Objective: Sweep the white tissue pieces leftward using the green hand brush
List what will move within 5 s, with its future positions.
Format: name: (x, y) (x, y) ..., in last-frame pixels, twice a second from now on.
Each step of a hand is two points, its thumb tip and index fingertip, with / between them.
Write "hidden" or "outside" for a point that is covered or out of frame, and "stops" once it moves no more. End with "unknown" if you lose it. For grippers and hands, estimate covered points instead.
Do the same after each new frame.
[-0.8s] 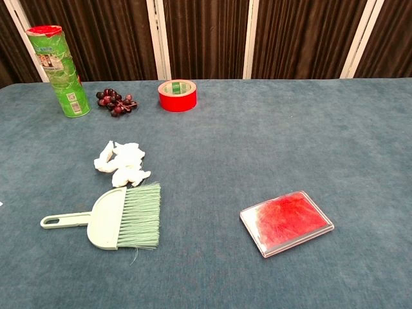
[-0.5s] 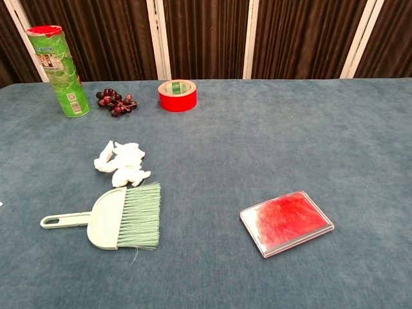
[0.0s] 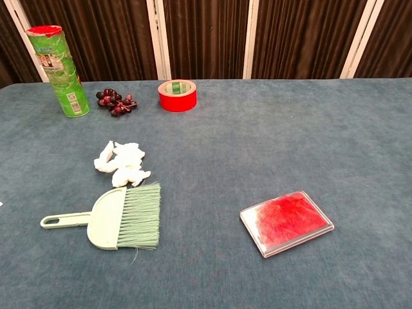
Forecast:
green hand brush: (113, 218) (113, 218) (113, 218) (113, 217) (128, 185) (130, 163) (74, 147) (27, 118) (95, 139) (73, 144) (29, 117)
long white tissue: (105, 160) (105, 160) (105, 160) (105, 160) (103, 164) (98, 167) (74, 177) (31, 181) (23, 180) stops
crumpled white tissue: (129, 176) (129, 176) (129, 176) (129, 176) (129, 176) (125, 177) (103, 170) (81, 171) (78, 173) (65, 170) (52, 171)
small white tissue wad: (129, 159) (129, 159) (129, 159) (129, 159) hidden hidden (118, 156) (128, 157) hidden (93, 160) (86, 170)
small white tissue wad: (127, 149) (127, 149) (127, 149) (127, 149) hidden hidden (117, 148) (124, 147) hidden (113, 145) (119, 145)
robot hand with orange fingertips: outside (9, 214)/(25, 183) (52, 228)/(65, 202) (69, 223)/(78, 206) (85, 178)/(93, 165) (92, 152)/(99, 141) (35, 138)/(41, 129) outside (97, 142)/(103, 133) (39, 134)/(43, 125) outside

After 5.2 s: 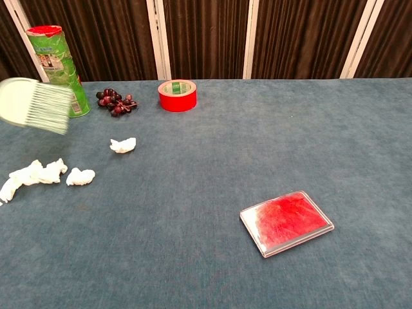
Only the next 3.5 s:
green hand brush: (24, 104) (121, 130) (93, 138) (9, 121) (45, 121) (53, 144) (14, 139) (66, 179)
crumpled white tissue: (50, 172) (50, 172) (50, 172) (50, 172) (50, 172) (48, 171) (43, 166) (47, 168)
small white tissue wad: (124, 145) (124, 145) (122, 144) (89, 143) (89, 144) hidden (57, 137) (55, 137)
robot hand with orange fingertips: outside (87, 122)/(90, 113) (60, 135)/(64, 126) outside (5, 114)/(9, 105) (27, 138)/(32, 129) outside (27, 176)/(39, 163)

